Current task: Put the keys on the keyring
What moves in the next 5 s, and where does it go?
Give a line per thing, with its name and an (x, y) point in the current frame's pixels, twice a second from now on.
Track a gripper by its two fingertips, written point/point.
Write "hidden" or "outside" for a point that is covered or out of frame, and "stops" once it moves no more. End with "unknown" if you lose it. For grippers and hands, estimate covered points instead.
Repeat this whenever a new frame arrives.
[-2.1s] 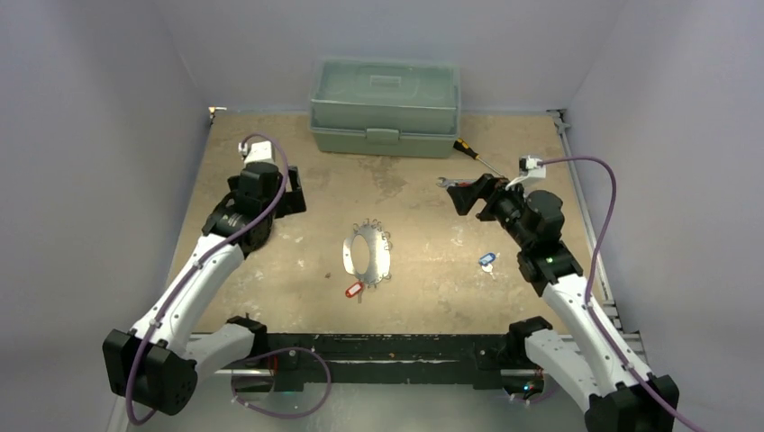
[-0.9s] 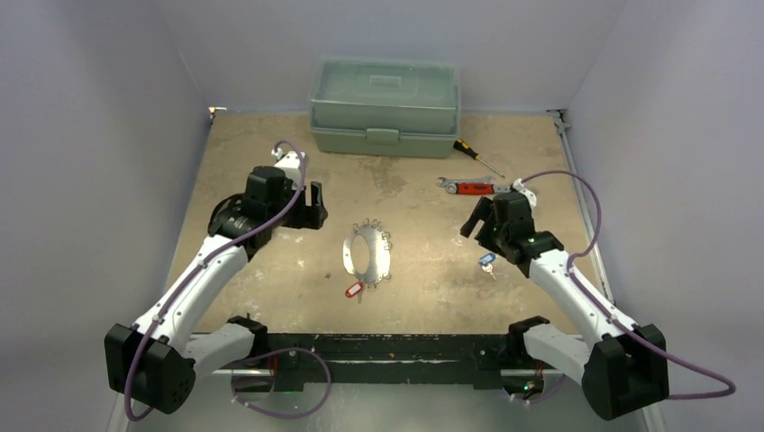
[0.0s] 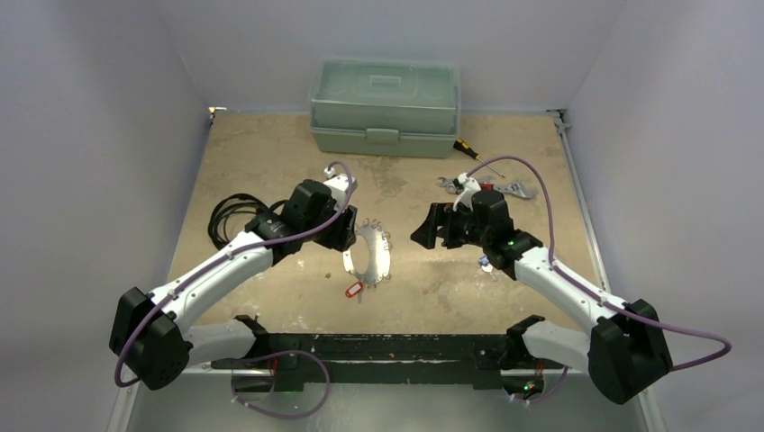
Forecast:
robot's left gripper: (339, 233)/(354, 239) (345, 254)/(359, 259) (340, 247)/(350, 252) (339, 268)/(349, 272) (349, 268)/(360, 273) (355, 273)/(366, 278) (358, 280)/(367, 286) (366, 285)/(372, 290) (369, 285)/(373, 288) (371, 279)/(375, 282) (367, 269)/(373, 273)
robot's right gripper: (412, 235)/(435, 232) (403, 256)/(422, 249) (382, 281)/(397, 274) (377, 282)/(390, 277) (371, 282)/(380, 279) (378, 281)/(384, 279) (387, 279)/(395, 276) (399, 275)/(409, 272) stops

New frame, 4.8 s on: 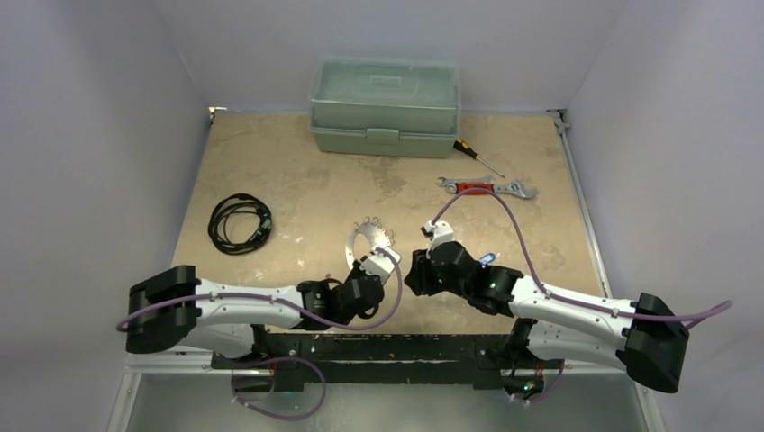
robot's left gripper: (370, 272)/(376, 276) (374, 279)/(377, 282) (374, 281)/(377, 283) (370, 276)/(375, 282) (368, 279)/(373, 284) (371, 279)/(376, 284) (370, 276)/(375, 281) (367, 280)/(375, 287) (370, 281)/(377, 287) (393, 274)/(398, 278) (389, 274)/(395, 279)
robot's right gripper: (405, 279)/(416, 276) (402, 279)/(413, 275) (402, 279)/(413, 275) (401, 281)/(412, 277) (402, 283)/(412, 279) (401, 284)/(412, 279) (401, 284)/(411, 280) (401, 287)/(412, 282) (401, 286)/(412, 281) (417, 269)/(442, 264) (426, 260)/(455, 258)

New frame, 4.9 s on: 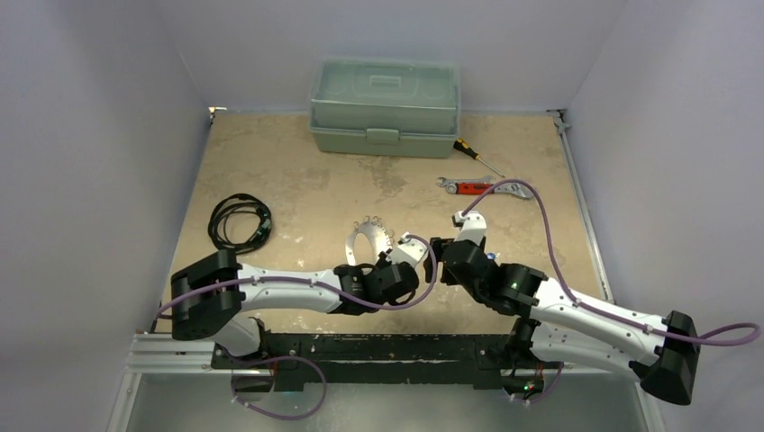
metal keyring plate with small rings: (370, 251) (370, 251) (370, 251) (370, 251) (370, 251) (370, 251) (370, 251) (368, 252) (369, 262) (374, 279) (372, 284)
key with red tag: hidden hidden hidden hidden hidden hidden hidden (362, 295) hidden hidden (368, 279)
robot's left gripper: (389, 273)/(395, 278) (387, 275)/(394, 282) (379, 275)/(386, 281) (372, 274)/(378, 279) (372, 275)/(378, 280) (373, 277)/(377, 282) (375, 278)/(378, 281) (375, 278)/(376, 279) (377, 272)/(378, 273) stops
robot's right gripper: (426, 261)/(454, 259) (426, 250)/(462, 248) (427, 243)/(463, 243) (428, 243)/(464, 243) (425, 246)/(460, 244) (424, 245)/(459, 243) (421, 245)/(456, 242) (419, 245)/(454, 242) (409, 245)/(438, 234) (406, 266)/(423, 241) (394, 280)/(398, 259)

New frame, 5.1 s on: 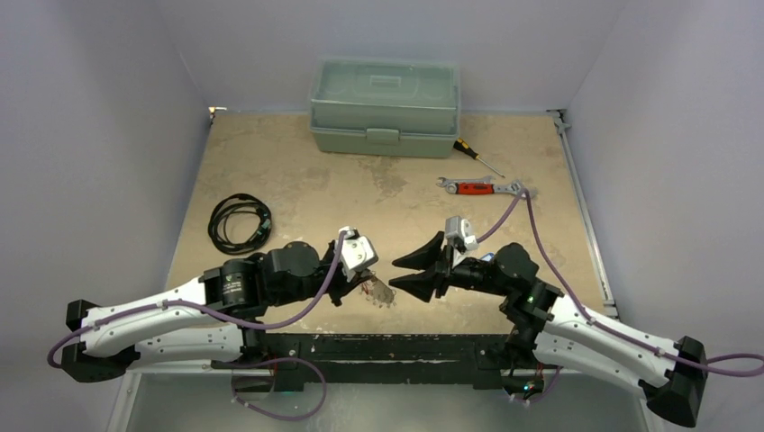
metal keyring plate with small rings: (370, 284) (374, 290) (373, 292) (372, 294) (371, 294) (369, 298) (370, 304) (373, 303) (376, 302) (382, 305) (386, 298)
key with red tag: (368, 279) hidden hidden hidden hidden hidden hidden hidden hidden (380, 290) (383, 283)
robot's left gripper: (372, 273)/(372, 274) (372, 279)/(373, 280) (372, 279)/(373, 280) (372, 281)/(372, 283) (370, 283)/(371, 284) (370, 287)/(371, 289) (362, 264)/(376, 304) (359, 261)/(371, 295) (368, 272)/(374, 289) (361, 275)/(365, 302) (370, 283)/(372, 303)
robot's right gripper: (389, 280)/(392, 262) (378, 289)/(378, 277) (374, 288)/(373, 277) (374, 281)/(374, 271) (372, 282)/(371, 276) (371, 288)/(371, 288) (372, 290)/(372, 290) (376, 284)/(376, 284) (380, 279)/(380, 279) (386, 288)/(386, 288) (396, 272)/(396, 272)

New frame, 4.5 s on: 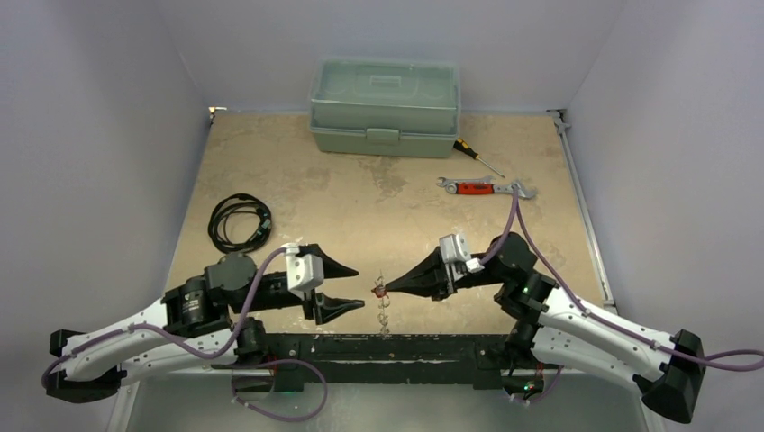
metal keyring plate with small rings: (382, 306) (386, 298) (389, 291) (392, 288) (388, 292) (389, 292) (386, 289) (376, 285) stops
key with red tag: (380, 290) (383, 283) (386, 276) (388, 272) (386, 277) (384, 279) (379, 278) stops
robot's left gripper: (361, 274)/(366, 301) (369, 284)/(372, 304) (374, 276)/(376, 285) (380, 267)/(382, 281) (386, 272)/(387, 281) (388, 278)/(388, 280) (379, 275)/(379, 277) stops
robot's right gripper: (386, 287)/(386, 287) (396, 274)/(396, 274) (397, 269)/(397, 269) (395, 273)/(395, 273) (391, 277)/(391, 277) (390, 279)/(390, 279) (384, 279)/(386, 255) (382, 277)/(384, 263) (380, 276)/(382, 266) (380, 279)/(380, 271) (377, 280)/(377, 275)

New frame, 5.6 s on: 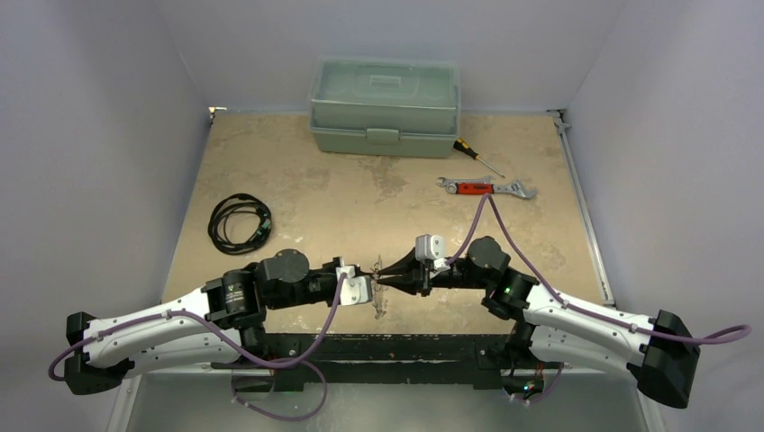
metal keyring plate with small rings: (378, 286) (376, 287) (376, 292) (390, 288) (390, 286) (388, 287) (384, 297) (376, 309) (367, 322) (373, 314) (380, 306)
key with red tag: (375, 278) (375, 278) (375, 281) (391, 273) (389, 277) (386, 279) (383, 281) (376, 292) (375, 299) (374, 295) (374, 292)
robot's left gripper: (373, 275)/(374, 277) (373, 275)/(374, 277) (367, 252)/(375, 295) (347, 239)/(362, 287) (361, 254)/(369, 297) (366, 269)/(368, 290) (368, 267)/(370, 281) (360, 269)/(362, 286) (375, 278)/(375, 294) stops
robot's right gripper: (376, 280)/(377, 274) (376, 278)/(376, 277) (380, 282)/(380, 282) (392, 274)/(392, 274) (384, 280)/(384, 280) (387, 279)/(387, 279) (379, 283)/(379, 283) (386, 281)/(386, 281) (380, 300)/(380, 300) (381, 295)/(381, 295) (379, 291)/(379, 291)

